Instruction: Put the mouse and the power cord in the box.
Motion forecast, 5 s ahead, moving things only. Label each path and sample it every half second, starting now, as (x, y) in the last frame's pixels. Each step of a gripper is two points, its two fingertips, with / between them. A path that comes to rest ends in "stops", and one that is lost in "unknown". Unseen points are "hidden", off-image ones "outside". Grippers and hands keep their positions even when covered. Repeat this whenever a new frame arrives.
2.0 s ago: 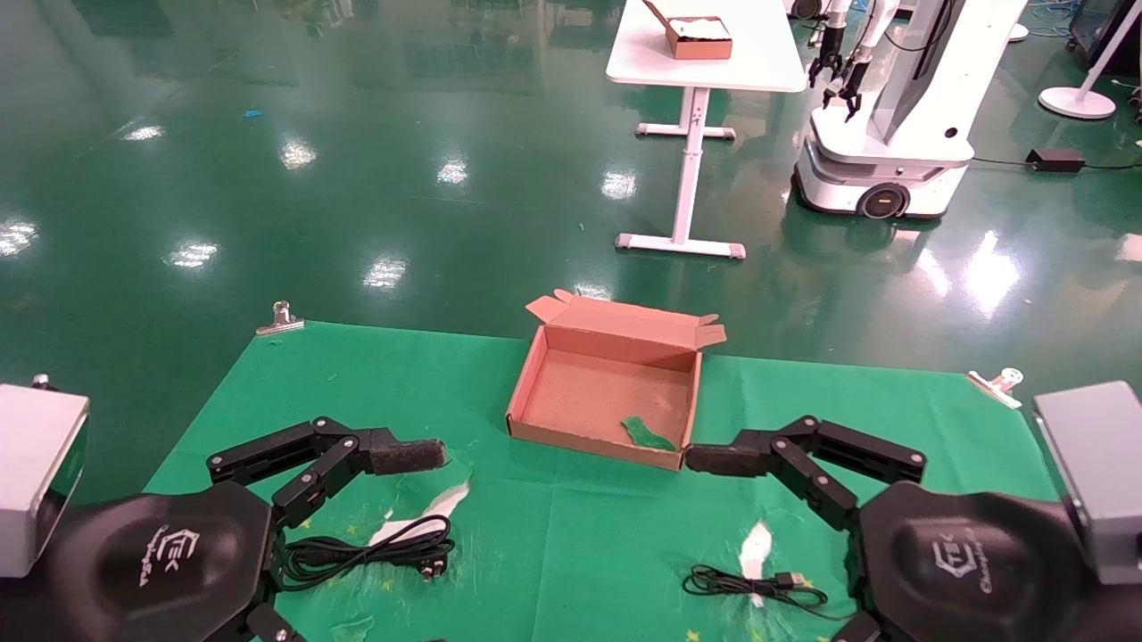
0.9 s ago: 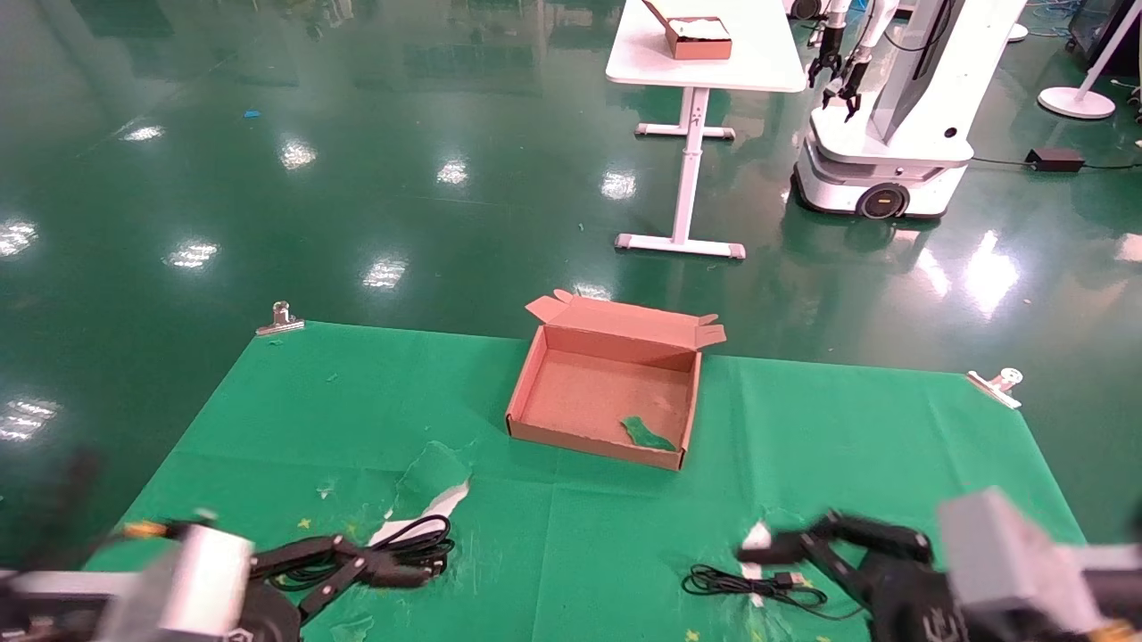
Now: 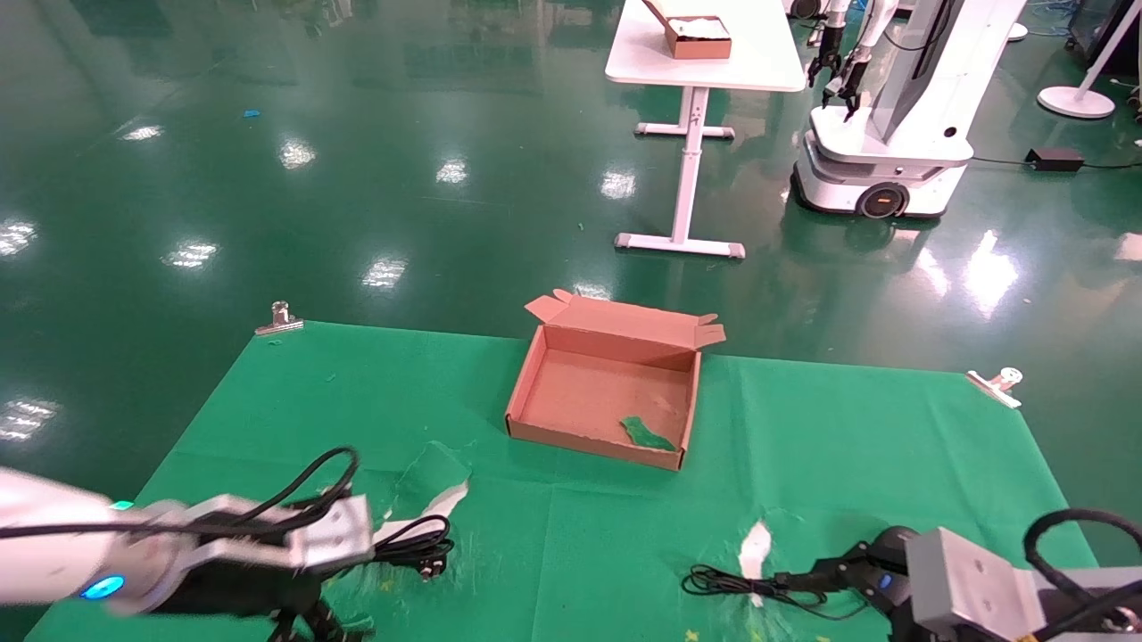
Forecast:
black coiled power cord: (362, 555) (362, 555) (362, 555) (362, 555) (362, 555) (362, 555) (362, 555) (362, 555) (359, 543) (359, 537) (407, 499)
black wired mouse: (890, 569) (890, 569) (890, 569) (890, 569) (890, 569) (890, 569) (890, 569) (890, 569) (890, 569) (890, 569) (872, 536)
robot's left gripper: (375, 637)/(377, 554) (379, 582)/(375, 511) (369, 573)/(366, 505) (370, 570)/(366, 502) (370, 570)/(366, 503) (370, 570)/(366, 503) (370, 570)/(366, 503) (371, 567)/(368, 508) (372, 553)/(370, 520) (372, 542)/(372, 530) (360, 524)/(359, 515)
robot's right gripper: outside/(790, 576) outside/(791, 568) outside/(787, 588) outside/(802, 615) outside/(810, 572) (769, 608)/(765, 533) (764, 601)/(762, 530) (763, 599)/(760, 535) (758, 588)/(757, 549) (756, 576)/(755, 562) (754, 537)/(754, 531)

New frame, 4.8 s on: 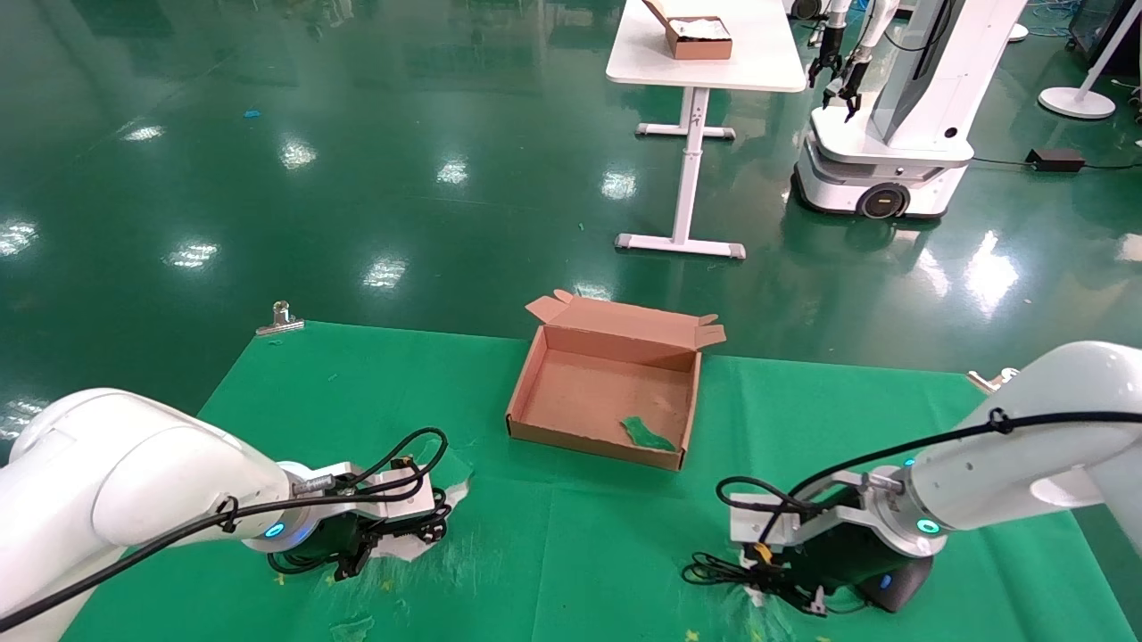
black coiled power cord: (359, 535) (478, 446) (598, 357) (616, 362) (607, 404) (603, 421) stops
black wired mouse: (890, 569) (845, 487) (799, 405) (899, 444) (836, 411) (735, 381) (657, 373) (599, 381) (592, 382) (606, 382) (607, 383)
robot's left gripper: (369, 536)/(369, 527) (390, 475)/(389, 465) (571, 375)/(570, 365) (607, 361)/(607, 353) (605, 366)/(605, 355) (447, 330)/(438, 304) (284, 331)/(256, 285) stops
robot's right gripper: (755, 567)/(755, 560) (764, 453)/(764, 447) (822, 325)/(823, 319) (851, 302)/(853, 294) (815, 288)/(816, 281) (731, 277)/(731, 270) (628, 275)/(628, 269) (572, 285)/(572, 279) (611, 358)/(612, 353) (628, 368)/(628, 359) (612, 410)/(617, 382)

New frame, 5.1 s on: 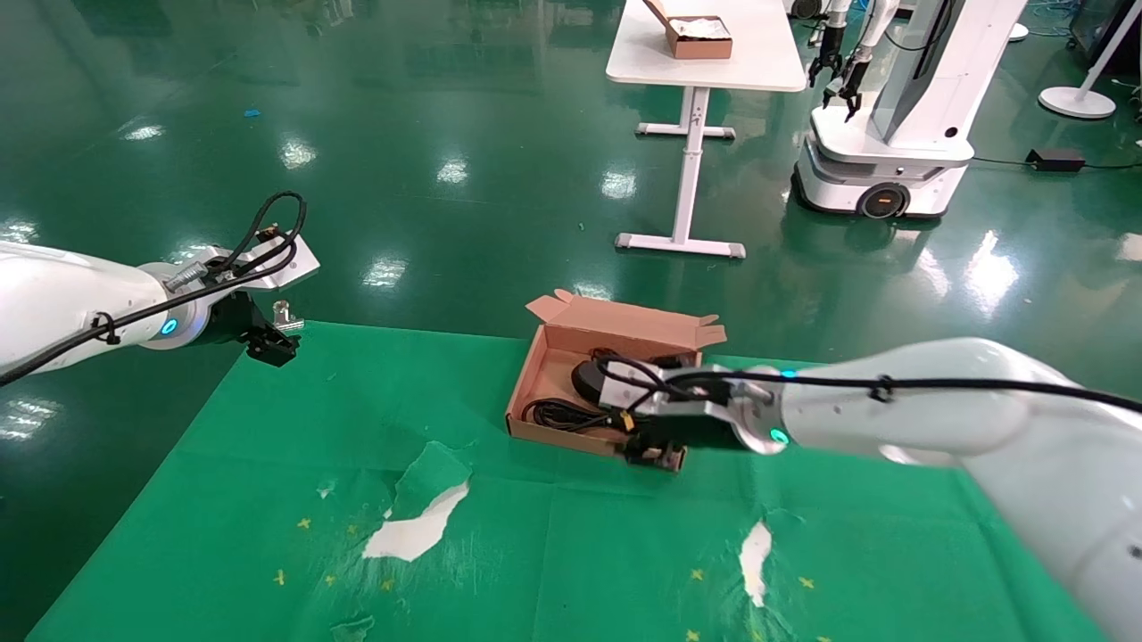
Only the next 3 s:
robot's left gripper: (285, 336)/(250, 279) (311, 371)/(276, 318) (400, 464)/(365, 416) (469, 509)/(437, 453) (484, 541)/(461, 454) outside/(427, 481) outside/(425, 483)
robot's right gripper: (606, 425)/(614, 391) (582, 473)/(606, 416) (593, 489)/(625, 415) (652, 545)/(675, 430) (696, 614)/(705, 460) stops

